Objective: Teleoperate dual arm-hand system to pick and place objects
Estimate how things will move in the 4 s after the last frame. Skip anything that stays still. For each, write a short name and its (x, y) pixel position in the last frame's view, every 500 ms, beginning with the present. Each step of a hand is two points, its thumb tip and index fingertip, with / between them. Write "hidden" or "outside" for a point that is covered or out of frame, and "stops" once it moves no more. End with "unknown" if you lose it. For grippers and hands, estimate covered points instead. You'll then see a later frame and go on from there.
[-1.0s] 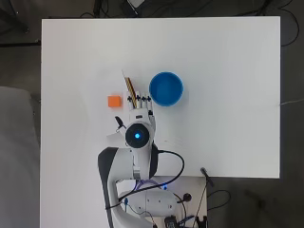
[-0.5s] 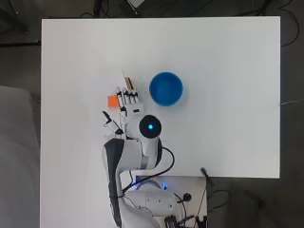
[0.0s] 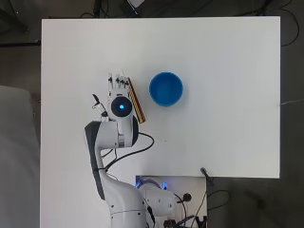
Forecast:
orange cube: (114, 101) (114, 101) (114, 102) (119, 95) (147, 78) (173, 72) hidden hidden (165, 89)
white five-fingered robot hand: (94, 95)/(110, 73) (108, 99)/(124, 85) (103, 103)/(116, 87) (109, 99)/(120, 85) (137, 80)/(150, 68) (161, 71)/(175, 59) (152, 70)/(170, 53) (140, 71)/(160, 50) (122, 70)/(139, 45)

